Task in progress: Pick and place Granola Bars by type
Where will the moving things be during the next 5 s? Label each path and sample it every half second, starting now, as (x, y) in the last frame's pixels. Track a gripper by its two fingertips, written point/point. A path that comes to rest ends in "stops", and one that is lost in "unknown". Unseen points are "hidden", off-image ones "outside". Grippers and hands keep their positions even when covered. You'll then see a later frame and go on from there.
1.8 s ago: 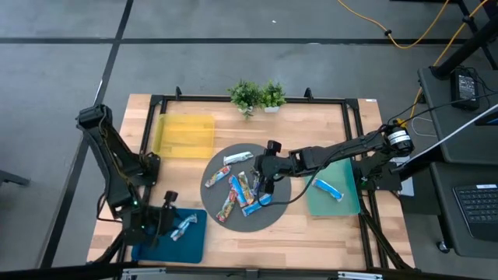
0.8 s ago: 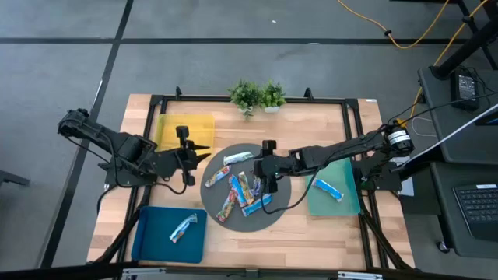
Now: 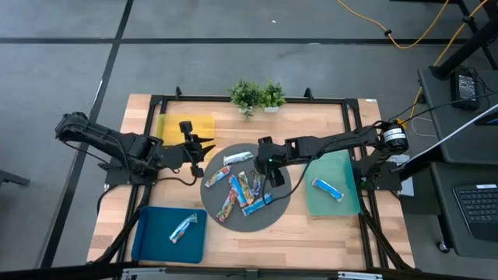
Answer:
dark blue granola bar: (256, 183) (256, 183) (256, 183) (257, 183) (259, 183) (261, 184) (261, 183) (258, 180) (252, 175) (246, 169) (242, 163)
robot's left gripper: (213, 139)/(214, 144) (212, 129)/(213, 133) (212, 127)/(213, 132) (211, 128)/(213, 132) (211, 128)/(213, 132) (212, 128)/(213, 133) (212, 129)/(213, 133) (212, 129)/(213, 133) (212, 129)/(213, 133) (212, 129)/(213, 133) (216, 138)/(217, 143)
robot's right gripper: (261, 172)/(257, 159) (267, 176)/(258, 162) (265, 173)/(255, 163) (261, 173)/(250, 166) (259, 172)/(250, 166) (259, 173)/(251, 168) (258, 170)/(253, 167) (256, 165)/(253, 162) (251, 159)/(249, 157) (242, 153)/(241, 150) (240, 145)/(240, 142)

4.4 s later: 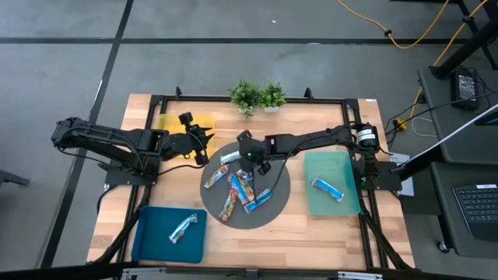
dark blue granola bar: (247, 170) (243, 164) (239, 158) (236, 153) (235, 152) (234, 151) (233, 150) (232, 148) (232, 146) (227, 141) (214, 133)
robot's left gripper: (212, 129)/(213, 133) (214, 134)/(215, 138) (225, 150)/(224, 155) (234, 147)/(232, 160) (237, 154)/(234, 167) (238, 153)/(237, 164) (238, 156)/(237, 161) (238, 157)/(238, 159) (238, 156)/(237, 157) (234, 151)/(234, 152) (223, 141)/(223, 142)
robot's right gripper: (244, 155)/(243, 152) (241, 143)/(240, 141) (240, 143)/(239, 140) (238, 144)/(238, 141) (235, 143)/(234, 140) (232, 144)/(231, 141) (232, 144)/(231, 141) (232, 144)/(232, 141) (233, 144)/(232, 139) (243, 130)/(241, 118) (258, 130)/(258, 118)

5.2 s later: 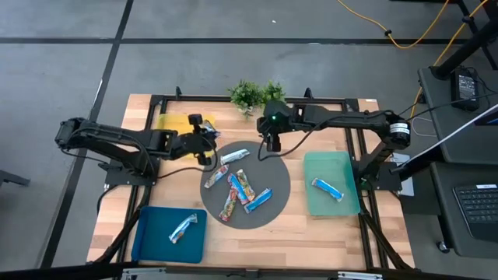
dark blue granola bar: (209, 129) hidden hidden hidden hidden hidden hidden (194, 127) stops
robot's left gripper: (217, 133)/(217, 134) (204, 117)/(204, 119) (197, 119)/(198, 120) (195, 122)/(196, 123) (194, 115)/(196, 119) (193, 111)/(199, 118) (193, 110)/(199, 117) (195, 112)/(201, 118) stops
robot's right gripper: (260, 136)/(260, 123) (254, 143)/(253, 131) (248, 142)/(247, 129) (244, 139)/(243, 126) (244, 139)/(243, 126) (244, 139)/(243, 126) (250, 154)/(247, 142) (249, 158)/(245, 147) (245, 156)/(242, 144) stops

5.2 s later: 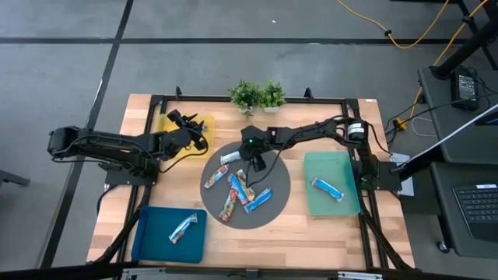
white granola bar: (235, 156) (234, 151) (232, 146) (233, 143) (240, 153) (243, 159) (242, 169) (239, 170) stops
robot's left gripper: (198, 115)/(203, 121) (198, 115)/(203, 121) (198, 115)/(203, 121) (198, 115)/(203, 121) (205, 126)/(209, 133) (216, 154)/(216, 162) (216, 161)/(216, 169) (216, 162)/(215, 171) (216, 164)/(215, 173) (220, 161)/(220, 172) (225, 159)/(225, 174)
robot's right gripper: (244, 159)/(241, 148) (243, 156)/(242, 151) (243, 149)/(243, 148) (241, 142)/(241, 141) (253, 150)/(253, 150) (253, 159)/(253, 159) (252, 166)/(251, 165) (249, 167)/(249, 167) (246, 167)/(246, 166) stops

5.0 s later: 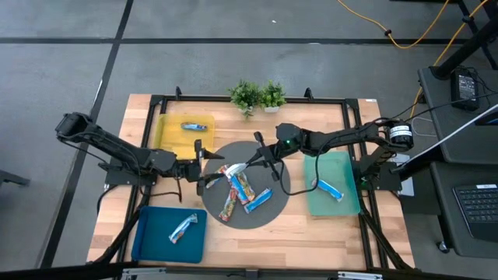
white granola bar: (235, 170) (235, 169) (235, 168) (235, 167) (235, 167) (233, 162) (216, 171) (191, 192) (166, 213) (156, 229) (149, 238)
robot's left gripper: (225, 159)/(225, 174) (228, 163)/(229, 178) (230, 164)/(229, 174) (231, 167)/(230, 172) (231, 170)/(231, 171) (231, 162)/(231, 163) (217, 168)/(217, 170) (193, 182)/(193, 183) (170, 206)/(170, 207) (154, 221)/(154, 222) (159, 228)/(159, 229)
robot's right gripper: (245, 166)/(245, 165) (245, 166)/(244, 165) (244, 165)/(244, 164) (244, 165)/(244, 164) (244, 165)/(243, 163) (245, 166)/(241, 154) (244, 163)/(241, 149) stops

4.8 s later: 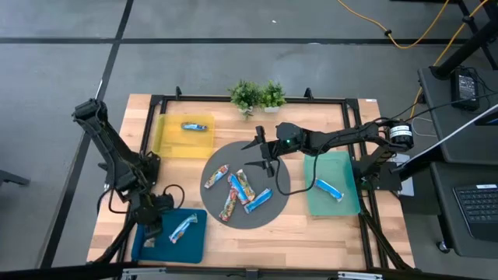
silver and blue granola bar: (183, 228) (183, 228) (183, 228) (183, 228) (185, 223) (188, 219) stops
white granola bar: (150, 239) (149, 238) (150, 239) (151, 238) (154, 228) (157, 218) (159, 212) stops
dark teal tray: (170, 234) (170, 234) (170, 234) (170, 234) (172, 228) (174, 223) stops
robot's left gripper: (159, 230)/(159, 231) (159, 227)/(160, 231) (158, 223)/(160, 232) (166, 211)/(167, 221) (189, 188)/(189, 198) (195, 174)/(196, 184) (195, 158)/(197, 166) (195, 147)/(198, 154) stops
robot's right gripper: (245, 163)/(241, 150) (245, 163)/(241, 150) (245, 163)/(241, 150) (245, 164)/(242, 150) (248, 169)/(244, 156) (249, 169)/(244, 156) (253, 176)/(247, 163) (252, 178)/(246, 166) (239, 178)/(230, 169) (226, 174)/(217, 165) (227, 175)/(218, 166)

